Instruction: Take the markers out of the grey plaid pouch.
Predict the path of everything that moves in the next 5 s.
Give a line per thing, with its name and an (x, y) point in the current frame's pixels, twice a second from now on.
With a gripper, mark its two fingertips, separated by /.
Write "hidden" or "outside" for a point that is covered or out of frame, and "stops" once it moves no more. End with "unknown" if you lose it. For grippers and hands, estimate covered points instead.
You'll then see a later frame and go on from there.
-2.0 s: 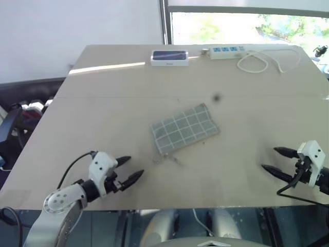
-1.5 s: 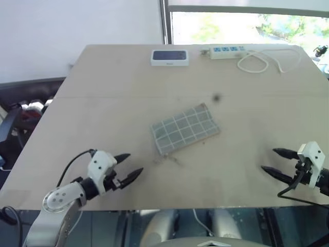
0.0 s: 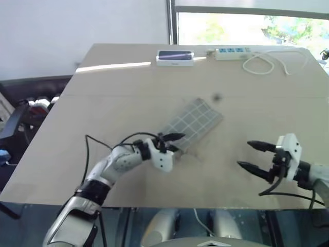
grey plaid pouch: (191, 125) (196, 124) (201, 122) (205, 127) (205, 128) (205, 127) (212, 130) (218, 134) (224, 140) stops
left gripper: (186, 135)/(180, 150) (191, 136)/(185, 147) (196, 136)/(191, 144) (197, 144)/(193, 150) (195, 144)/(192, 149) (197, 144)/(193, 150) (201, 141)/(198, 147) (205, 135)/(207, 139) (212, 141)/(214, 144) (209, 140)/(211, 142) (205, 142)/(207, 144)
right gripper: (247, 142)/(237, 162) (228, 144)/(222, 156) (210, 145)/(208, 150) (245, 119)/(246, 121) (245, 128)/(233, 136) (228, 132)/(226, 135) (226, 131)/(224, 136) (216, 133)/(212, 138) (218, 137)/(217, 143) (214, 138)/(214, 145) (214, 138)/(215, 145)

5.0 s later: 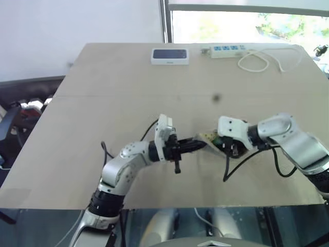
grey plaid pouch: (222, 142) (220, 138) (223, 134) (230, 129) (227, 126) (221, 124) (210, 125) (208, 111) (208, 113) (224, 130) (221, 134)
green highlighter: hidden hidden hidden hidden hidden hidden hidden (215, 131) (213, 134) (227, 147) (229, 153)
left gripper: (205, 142)/(207, 144) (204, 140)/(207, 142) (205, 136)/(208, 138) (206, 134)/(209, 137) (206, 128)/(209, 130) (205, 122)/(207, 124) (203, 116)/(205, 118) (199, 121)/(202, 123) (200, 121)/(202, 123) (204, 134)/(206, 137) (200, 127)/(202, 129)
right gripper: (214, 138)/(215, 145) (216, 139)/(214, 145) (219, 137)/(218, 144) (219, 134)/(219, 141) (217, 127)/(217, 134) (216, 123)/(215, 129) (213, 119)/(213, 126) (208, 125)/(209, 129) (207, 126)/(208, 131) (225, 147)/(224, 157) (223, 148)/(223, 158)

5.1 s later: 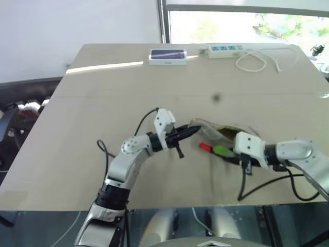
grey plaid pouch: (221, 135) (218, 126) (203, 109) (195, 105) (193, 106) (204, 113) (206, 114) (207, 116) (208, 116) (206, 113) (197, 107)
black marker with red cap: (220, 153) (215, 142) (219, 132) (237, 104) (239, 104) (238, 117) (227, 118) (220, 119) (220, 119) (216, 114) (206, 107)
green highlighter: (230, 154) (223, 143) (226, 134) (244, 111) (247, 111) (244, 120) (237, 122) (235, 125) (234, 126) (227, 124) (225, 125)
left gripper: (199, 125)/(201, 127) (195, 120)/(197, 122) (183, 112)/(186, 113) (178, 112)/(180, 114) (178, 116)/(180, 118) (188, 121)/(191, 124) (191, 124)/(194, 127) (193, 126)/(196, 128) (193, 125)/(197, 128) (189, 119)/(192, 121) (180, 112)/(183, 114)
right gripper: (223, 149)/(223, 158) (214, 137)/(214, 146) (217, 130)/(217, 139) (235, 113)/(233, 116) (240, 111)/(237, 116) (239, 116)/(238, 121) (231, 108)/(229, 125) (230, 104)/(227, 130) (239, 111)/(232, 134) (239, 115)/(228, 135) (229, 115)/(219, 131)

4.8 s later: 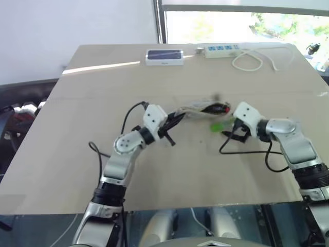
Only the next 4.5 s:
grey plaid pouch: (202, 110) (191, 104) (192, 105) (197, 108) (201, 112) (205, 117) (204, 118) (194, 116) (184, 114) (177, 113)
black marker with red cap: (211, 109) (200, 105) (201, 106) (206, 109) (211, 113) (217, 118) (221, 121) (234, 127) (246, 132) (255, 134)
green highlighter: (226, 125) (229, 125) (252, 125) (266, 128) hidden hidden hidden hidden hidden (268, 130)
left gripper: (182, 112)/(186, 114) (177, 112)/(180, 115) (177, 114)/(181, 116) (181, 117)/(184, 119) (187, 121)/(190, 124) (193, 126)/(196, 129) (194, 129)/(197, 133) (183, 128)/(186, 132) (172, 128)/(175, 131) (164, 129)/(167, 132)
right gripper: (234, 115)/(221, 132) (230, 117)/(223, 130) (253, 121)/(249, 126) (258, 114)/(250, 124) (237, 111)/(232, 119) (225, 114)/(220, 125) (220, 119)/(214, 130) (237, 125)/(231, 135) (255, 131)/(248, 141) (269, 128)/(255, 143)

